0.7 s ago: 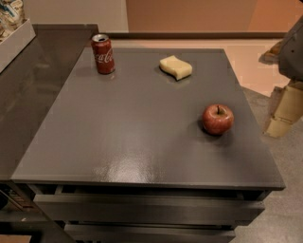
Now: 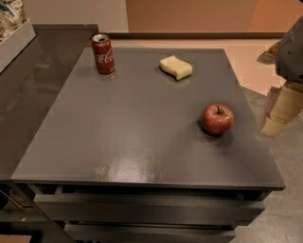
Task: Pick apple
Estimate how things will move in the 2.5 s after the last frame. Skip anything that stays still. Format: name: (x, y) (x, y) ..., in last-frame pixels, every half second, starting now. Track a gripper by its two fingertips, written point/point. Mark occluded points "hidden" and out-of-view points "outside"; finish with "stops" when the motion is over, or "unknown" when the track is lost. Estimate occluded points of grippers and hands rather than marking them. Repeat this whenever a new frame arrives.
robot gripper: (259, 137)/(258, 59) (250, 140)/(251, 68) (241, 144)/(245, 77) (233, 147)/(238, 86) (227, 148)/(232, 89) (219, 138)/(219, 104)

